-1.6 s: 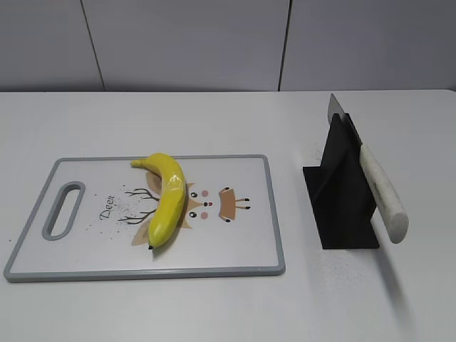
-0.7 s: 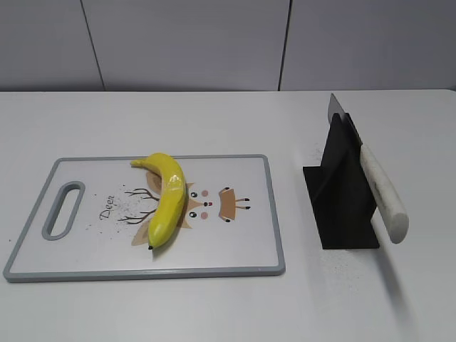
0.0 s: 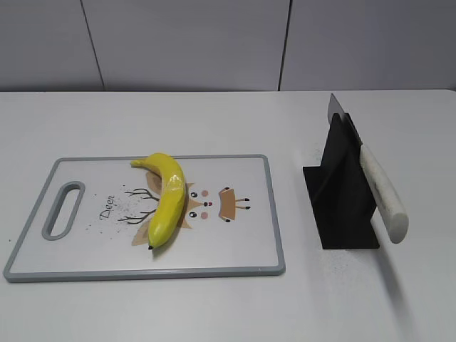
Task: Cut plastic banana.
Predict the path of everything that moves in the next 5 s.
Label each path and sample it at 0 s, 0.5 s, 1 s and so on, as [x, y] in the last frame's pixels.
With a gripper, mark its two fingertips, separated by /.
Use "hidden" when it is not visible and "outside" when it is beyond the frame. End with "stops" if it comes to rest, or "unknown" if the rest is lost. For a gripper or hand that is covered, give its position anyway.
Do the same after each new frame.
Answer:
knife with white handle: [368, 167] [368, 167] [368, 167] [371, 165] [385, 155] [404, 90] [394, 42] [317, 35] [231, 89] [202, 110] [198, 124]
robot's left gripper: outside outside outside outside outside outside outside outside [74, 54]/[81, 96] [108, 95]/[109, 129] [118, 128]/[118, 130]
robot's right gripper: outside outside [375, 169]/[424, 163] [361, 218]/[395, 215] [381, 212]/[396, 212] [414, 125]/[431, 127] [403, 84]/[418, 82] [354, 67]/[362, 58] [296, 117]/[296, 108] [261, 122]/[259, 113] [257, 130]/[256, 122]

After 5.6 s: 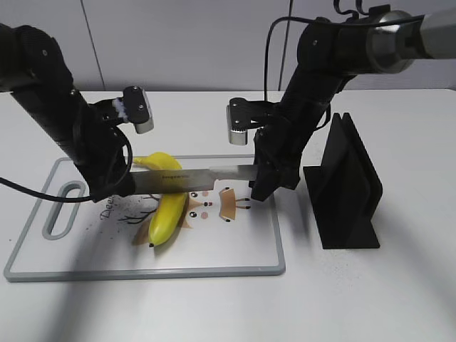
knife with white handle: [199, 179] [201, 159] [201, 134] [200, 109] [246, 84] [285, 78] [388, 98] [390, 116] [383, 133] [376, 150] [370, 162]
robot's left gripper: [131, 192]/[131, 194] [130, 183]/[130, 185] [110, 116]/[110, 118] [111, 79]/[117, 118] [33, 46]/[70, 73] outside outside outside outside stops
robot's right gripper: [259, 200]/[258, 192] [261, 189]/[259, 182] [263, 117]/[262, 108] [264, 118]/[263, 109] [285, 105]/[289, 98] [298, 95]/[309, 93] [396, 126]/[412, 126] [401, 132]/[417, 133] [384, 154]/[399, 154] [375, 180]/[390, 181] [358, 194]/[407, 196]

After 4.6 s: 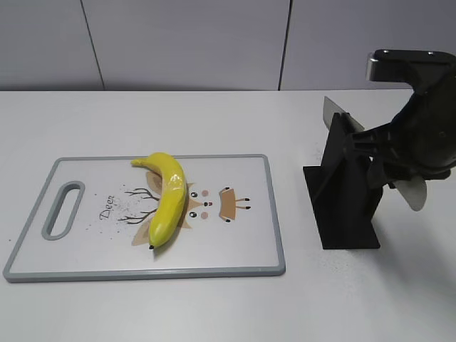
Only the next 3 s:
knife with white handle: [375, 152] [370, 163] [368, 167] stops
robot's right gripper: [374, 181]/[389, 182] [357, 197]/[411, 198] [432, 224]/outside outside outside stops

